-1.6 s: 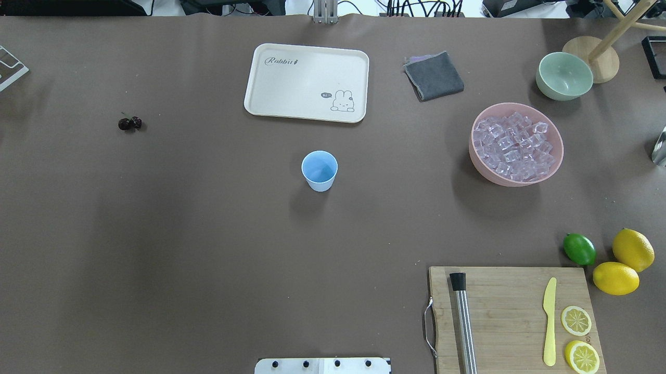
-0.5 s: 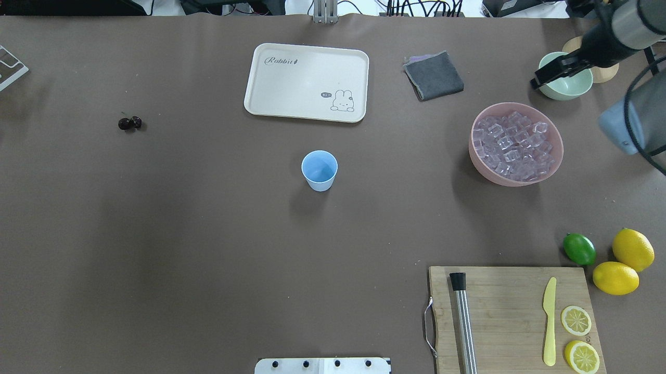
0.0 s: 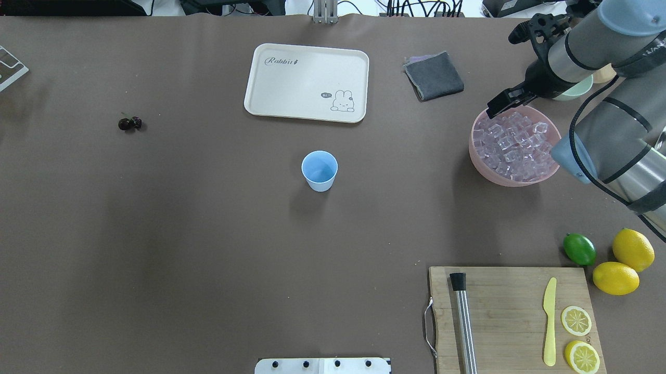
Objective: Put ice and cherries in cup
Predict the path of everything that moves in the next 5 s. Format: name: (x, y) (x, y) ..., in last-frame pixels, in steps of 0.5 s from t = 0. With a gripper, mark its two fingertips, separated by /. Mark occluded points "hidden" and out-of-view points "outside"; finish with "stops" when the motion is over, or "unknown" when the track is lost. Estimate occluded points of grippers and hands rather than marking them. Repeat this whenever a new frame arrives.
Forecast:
clear ice cube: (496, 150) (496, 150) (496, 150) (496, 150) (497, 149) (499, 148) (501, 142) (469, 124) (420, 126) (367, 138) (315, 150)
robot's right gripper: (489, 115)/(519, 103) (490, 132)/(518, 121) (496, 142)/(524, 131) (494, 149)/(521, 137) (491, 151)/(517, 139) (496, 150)/(511, 143) (499, 143)/(508, 138) (481, 126)/(490, 122) (382, 121)/(392, 119) (322, 136)/(333, 134) (312, 148)/(323, 146)

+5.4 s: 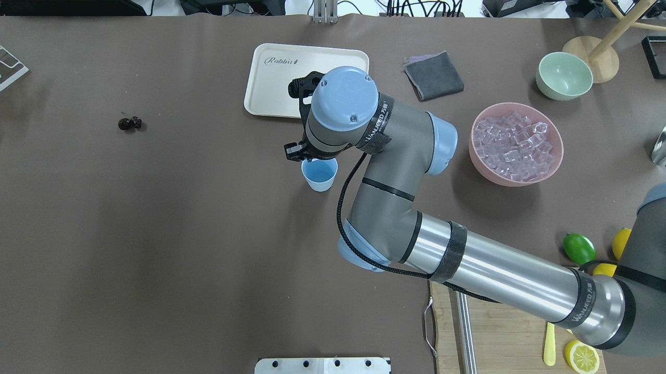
clear ice cube: (310, 159) (319, 180) stops
clear ice cube: (510, 157) (510, 157) hidden (510, 157) (510, 157) (510, 157) (507, 161) (506, 164) (507, 162) (494, 151) (432, 125)
robot's right gripper: (309, 157)/(320, 155) (309, 152)/(339, 145) (389, 104)/(425, 98) (508, 114)/(538, 103) (515, 135)/(542, 122) (506, 147)/(533, 132) (503, 160)/(525, 147) (501, 165)/(522, 151) (503, 164)/(517, 154) (504, 156)/(512, 150) (427, 123)/(437, 119)

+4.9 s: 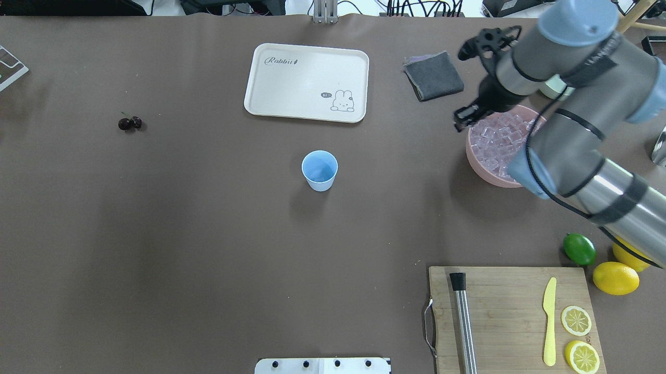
clear ice cube: (462, 129) (343, 118) (305, 131) (315, 148) (321, 159) (321, 165) (321, 170) stops
robot's right gripper: (458, 130)/(467, 125) (327, 119)/(339, 117) (297, 133)/(309, 131) (315, 150)/(327, 148) (313, 160)/(324, 158) (318, 149)/(338, 144) (385, 117)/(424, 107) (470, 129)/(505, 110) (493, 139)/(528, 116) (508, 147)/(541, 122) (511, 149)/(542, 126)

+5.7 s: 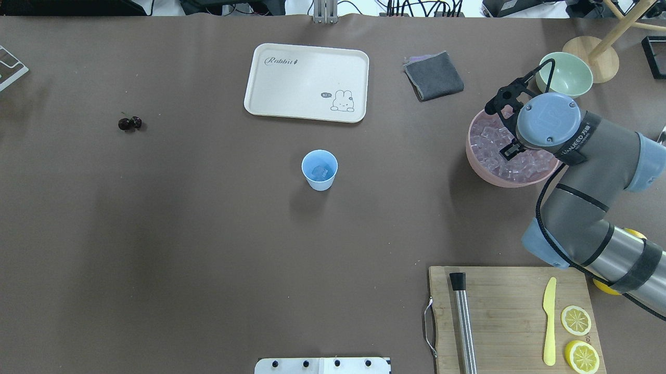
robot's right gripper: (514, 149)/(544, 126) (513, 150)/(542, 128) (516, 148)/(539, 130) (517, 147)/(539, 130) (519, 145)/(537, 131) (521, 143)/(537, 131) stops

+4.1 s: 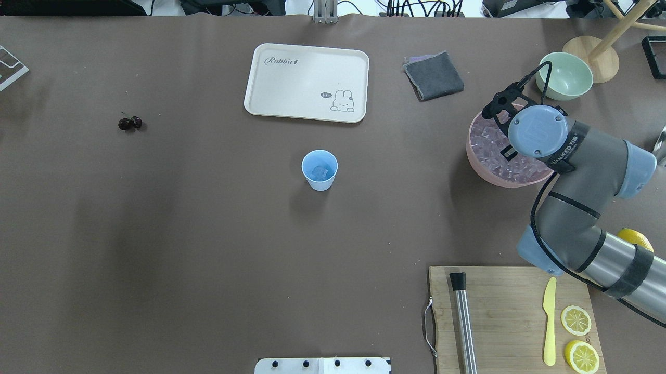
clear ice cube: (521, 155) hidden hidden hidden hidden hidden hidden hidden hidden hidden (325, 172)
robot's right gripper: (521, 143)/(540, 128) (522, 143)/(540, 128) (525, 140)/(538, 130) (527, 138)/(536, 130) (529, 131)/(539, 123) (490, 121)/(501, 114) (372, 139)/(384, 134) (304, 149)/(315, 146) (313, 141)/(325, 139) (319, 146)/(330, 143) (313, 149)/(343, 142)

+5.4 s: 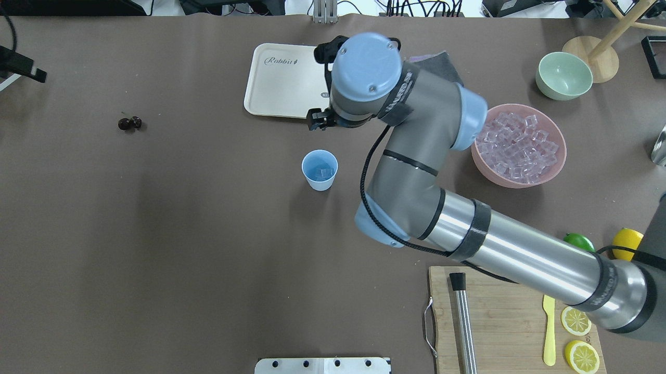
pair of dark cherries: (130, 123) (130, 123) (130, 123) (130, 123) (130, 123) (150, 115) (171, 106) (213, 108) (261, 133) (304, 156) (315, 164)
robot's left gripper: (13, 75)/(48, 80) (77, 99)/(110, 105) (98, 107)/(130, 114) (113, 112)/(145, 119) (118, 119)/(148, 126) (128, 122)/(142, 125) (142, 110)/(154, 112) (212, 110)/(223, 111) (291, 158)/(299, 157) (311, 164)/(319, 163) (311, 163)/(320, 163)
robot's right gripper: (327, 124)/(368, 115) (480, 61)/(518, 48) (618, 56)/(649, 39) (648, 70)/outside outside outside outside outside outside outside outside

